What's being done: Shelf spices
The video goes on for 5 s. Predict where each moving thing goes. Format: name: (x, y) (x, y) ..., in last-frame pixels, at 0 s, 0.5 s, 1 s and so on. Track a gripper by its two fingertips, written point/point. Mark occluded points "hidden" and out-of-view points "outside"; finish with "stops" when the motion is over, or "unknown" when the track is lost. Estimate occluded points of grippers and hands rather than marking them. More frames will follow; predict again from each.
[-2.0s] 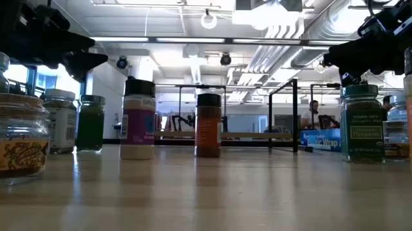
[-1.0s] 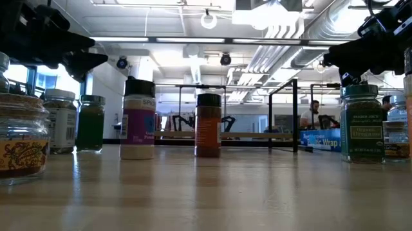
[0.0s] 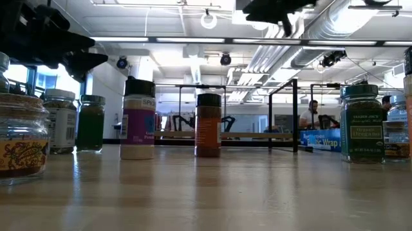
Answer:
red spice bottle with black cap: (208, 125) (208, 125) (208, 125) (209, 125) (216, 124) (233, 119) (249, 114) (247, 114) stops
robot's right gripper: (237, 16)/(239, 21) (212, 65)/(209, 74) (210, 89)/(203, 98) (207, 103)/(200, 108) (217, 92)/(213, 94) (240, 97)/(241, 99) (246, 106)/(248, 107) (243, 104)/(246, 107) (242, 107)/(245, 109) (241, 95)/(243, 96) (191, 46)/(186, 53)

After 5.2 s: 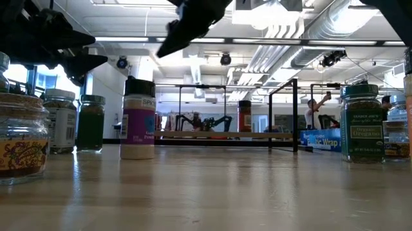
purple-label garlic powder bottle: (138, 119) (138, 119) (138, 119) (138, 119) (183, 116) (227, 113) (246, 113) stops
robot's right gripper: (164, 49)/(157, 56) (135, 53)/(131, 62) (134, 74)/(129, 80) (133, 88)/(128, 94) (162, 86)/(159, 87) (231, 98)/(234, 99) (242, 104)/(248, 104) (239, 99)/(246, 97) (249, 86)/(252, 86) (252, 99)/(252, 99) (240, 88)/(241, 88)

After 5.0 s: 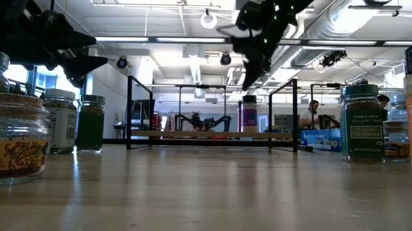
robot's left gripper: (107, 60)/(96, 42) (107, 60)/(96, 42) (107, 60)/(97, 41) (111, 65)/(106, 49) stops
robot's right gripper: (240, 88)/(241, 88) (159, 46)/(159, 48) (222, 56)/(218, 67) (373, 42)/(364, 58) outside outside outside outside outside outside outside

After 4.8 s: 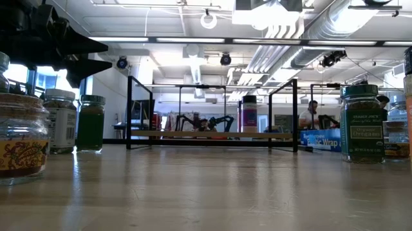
olive-green-label spice bottle: hidden (271, 54) (260, 102) (256, 104) (256, 104) (257, 107) (257, 111) (256, 113) stops
robot's right gripper: outside (268, 43)/(274, 51) (257, 91)/(261, 92) (252, 93)/(259, 94) (253, 93)/(259, 94) (253, 89)/(260, 91) (267, 85)/(268, 88) (265, 105)/(265, 105) (262, 106)/(263, 105) (261, 104)/(262, 103) (259, 69)/(260, 70)

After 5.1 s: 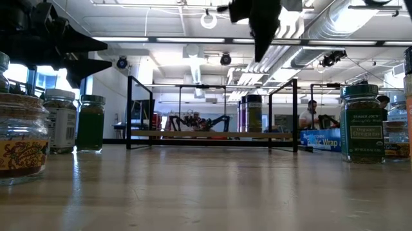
orange-label yellow spice bottle: (411, 112) (411, 112) (411, 112) (411, 112) (411, 112) (411, 112) (411, 112) (409, 112) (404, 111) (403, 112) (386, 108)
robot's left gripper: (112, 63)/(108, 48) (113, 59)/(109, 41) (114, 41)/(112, 25) (116, 55)/(121, 45) (114, 58)/(120, 48) (122, 53)/(124, 39) (127, 58)/(129, 46) (128, 61)/(130, 49) (128, 61)/(130, 48) (129, 60)/(130, 47) (137, 44)/(133, 30)
robot's right gripper: (258, 60)/(257, 61) (239, 67)/(240, 71) (246, 62)/(246, 62) (259, 23)/(261, 24) (261, 20)/(263, 22) (273, 22)/(274, 25) outside/(355, 15) outside outside/(409, 36) outside/(384, 75) (388, 74)/(356, 87)

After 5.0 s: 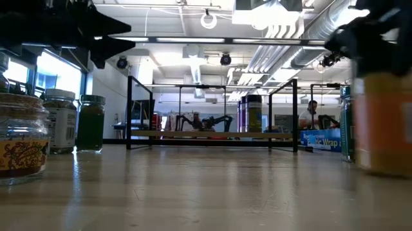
orange-label yellow spice bottle: (386, 108) (266, 40) (260, 91) (261, 107) (258, 110) stops
robot's left gripper: (137, 44)/(133, 30) (169, 57)/(167, 50) (174, 78)/(174, 72) (176, 74)/(176, 67) (176, 73)/(176, 66) (177, 73)/(177, 65) (177, 73)/(177, 65) (177, 73)/(177, 65) (176, 71)/(176, 64) (133, 52)/(127, 48) (65, 48)/(51, 36)
robot's right gripper: (388, 74)/(356, 87) (261, 23)/(264, 32) (254, 81)/(259, 84) (255, 95)/(262, 97) (251, 93)/(262, 96) (246, 77)/(253, 80) (250, 98)/(252, 98) (254, 99)/(256, 99) (245, 72)/(246, 72) (220, 67)/(222, 69) (204, 0)/(205, 3)

